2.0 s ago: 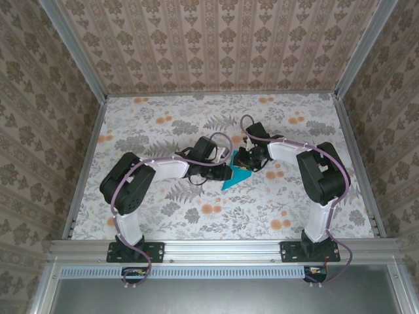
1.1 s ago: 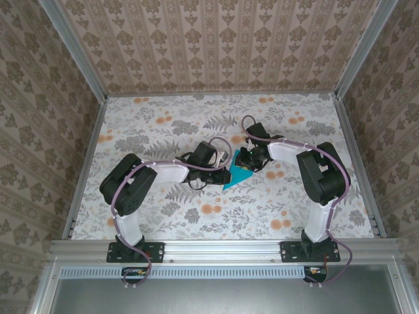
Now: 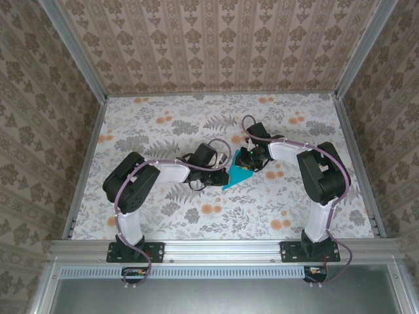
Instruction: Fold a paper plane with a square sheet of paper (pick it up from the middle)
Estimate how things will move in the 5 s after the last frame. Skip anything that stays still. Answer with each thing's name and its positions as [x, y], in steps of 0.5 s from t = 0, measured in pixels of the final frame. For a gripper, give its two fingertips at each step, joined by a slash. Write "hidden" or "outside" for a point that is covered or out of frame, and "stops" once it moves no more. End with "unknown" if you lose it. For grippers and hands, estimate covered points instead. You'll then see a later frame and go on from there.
robot's right gripper: [237, 165]/[241, 166] [237, 163]/[241, 165] [229, 171]/[232, 172] [233, 170]/[234, 171] [248, 154]/[249, 155] [235, 166]/[236, 167] [232, 171]/[233, 172] [243, 160]/[243, 160] [260, 145]/[260, 145] [238, 155]/[238, 155] [245, 151]/[245, 151]

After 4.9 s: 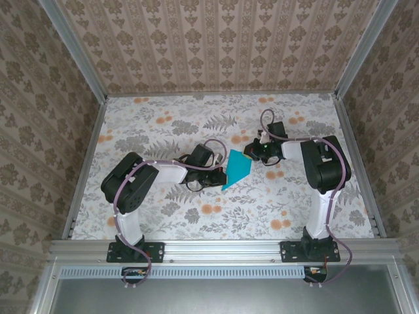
robot's left gripper: [225, 183]/[225, 183] [225, 183]/[225, 183] [225, 184]/[225, 183] [226, 177]/[227, 177] [231, 175]/[231, 175] [232, 177]/[232, 177] [226, 184]/[226, 184] [222, 190]/[222, 190] [220, 190]/[220, 190] [231, 179]/[231, 179] [226, 187]/[226, 187]
robot's right gripper: [243, 153]/[244, 153] [253, 145]/[253, 146] [232, 165]/[232, 165] [233, 168]/[233, 168] stops

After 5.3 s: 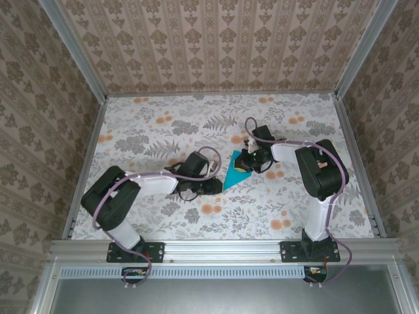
turquoise folded paper: [238, 169] [238, 169] [238, 168] [237, 167] [227, 151] [222, 149] [216, 149] [200, 153] [190, 156] [207, 161] [209, 161]
robot's left gripper: [218, 190]/[221, 190] [195, 165]/[213, 163] [187, 162]/[206, 159] [188, 169]/[204, 161] [200, 168]/[214, 160] [211, 163]/[220, 156] [214, 159]/[217, 157] [197, 156]/[198, 156] [186, 158]/[188, 159] [205, 164]/[216, 167] [180, 162]/[197, 158]
robot's right gripper: [234, 167]/[235, 168] [238, 150]/[247, 156] [235, 162]/[242, 167] [232, 163]/[234, 165] [223, 146]/[224, 147] [217, 142]/[217, 143] [217, 145]/[218, 148] [234, 140]/[242, 147] [242, 146]/[253, 153] [248, 150]/[258, 156] [215, 162]/[222, 163]

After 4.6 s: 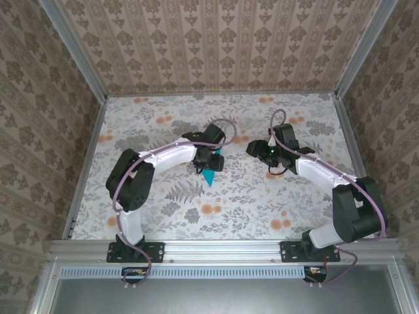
turquoise folded paper: [210, 162] [208, 161] [209, 163] [213, 171] [212, 171] [215, 169] stops
robot's left gripper: [205, 165]/[217, 167] [174, 165]/[192, 160] [160, 172]/[179, 163] [161, 171]/[180, 162] [172, 172]/[189, 162] [192, 176]/[203, 169] [201, 178]/[207, 174] [205, 177]/[208, 174] [209, 173]/[211, 171] stops
robot's right gripper: [247, 150]/[258, 156] [207, 164]/[213, 165] [205, 177]/[212, 177] [217, 191]/[223, 187] [212, 176]/[220, 176] [218, 176]/[225, 177] [220, 174]/[226, 176] [222, 173]/[226, 175] [221, 173]/[226, 176] [219, 173]/[229, 172] [216, 185]/[226, 176]

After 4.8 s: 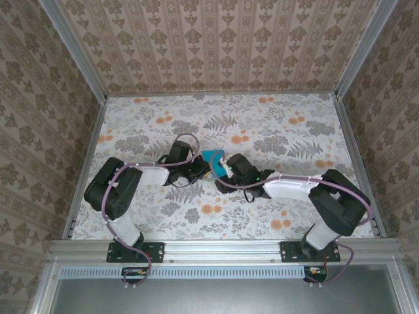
robot's left gripper: [211, 170]/[211, 170] [211, 170]/[211, 170] [210, 171]/[211, 170] [192, 164]/[198, 157] [188, 171]/[195, 162] [201, 173]/[206, 168] [208, 170]/[210, 167] [214, 169]/[216, 167] stops
robot's right gripper: [218, 182]/[228, 176] [215, 182]/[224, 174] [218, 177]/[220, 175] [220, 173]/[221, 173] [218, 173]/[219, 173] stops

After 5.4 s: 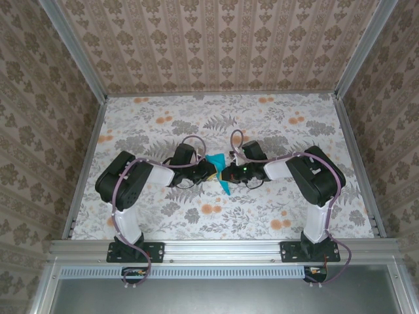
robot's right gripper: [220, 178]/[220, 179] [223, 180]/[226, 181] [222, 183]/[225, 183] [226, 184]/[226, 184] [226, 184]/[226, 184] [224, 183]/[224, 183] [224, 184]/[225, 184] [226, 187]/[228, 188] stops

